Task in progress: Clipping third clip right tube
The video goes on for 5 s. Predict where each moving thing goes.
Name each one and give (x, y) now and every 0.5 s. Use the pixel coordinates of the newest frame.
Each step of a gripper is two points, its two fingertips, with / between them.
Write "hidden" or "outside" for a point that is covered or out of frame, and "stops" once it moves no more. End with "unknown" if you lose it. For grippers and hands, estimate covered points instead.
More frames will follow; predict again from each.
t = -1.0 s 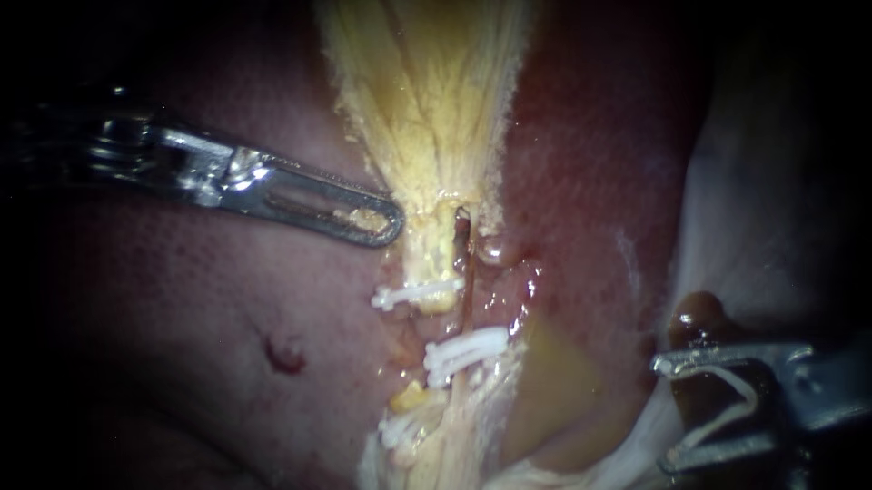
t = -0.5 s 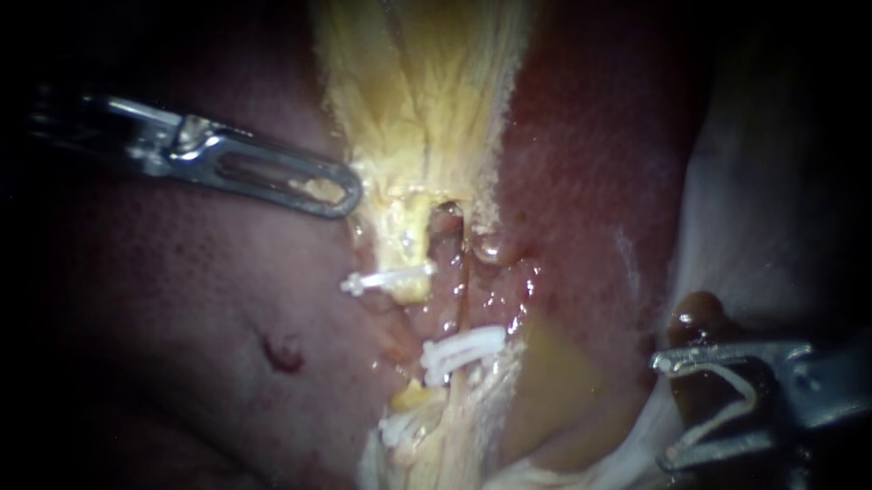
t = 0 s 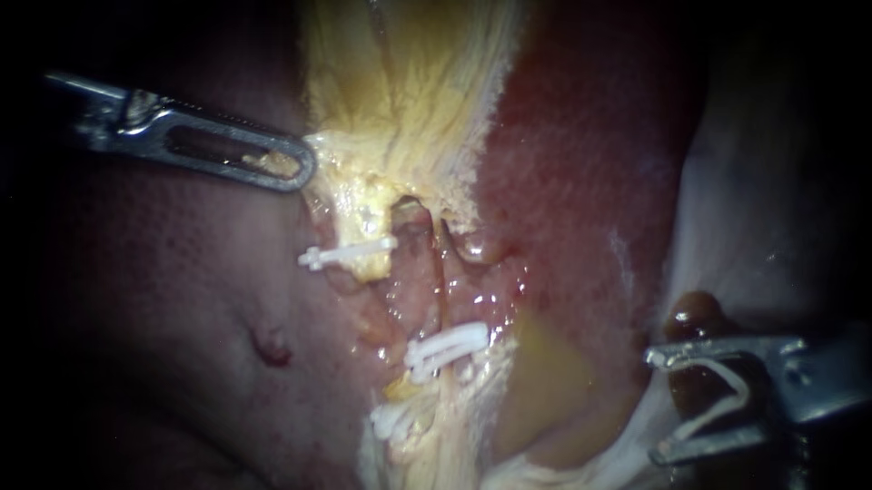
white surgical clip: (703, 399) (610, 346) (527, 298) (490, 260) (474, 263) (458, 266) (441, 269) (447, 273) stops
right gripper: (646, 355)/(651, 457) (560, 309)/(563, 399) (482, 268)/(476, 346) (448, 231)/(444, 304) (431, 235)/(428, 305) (414, 240)/(411, 306) (396, 244)/(395, 308) (394, 247)/(404, 312) (393, 250)/(409, 315) (393, 255)/(408, 312) (390, 265)/(399, 297)

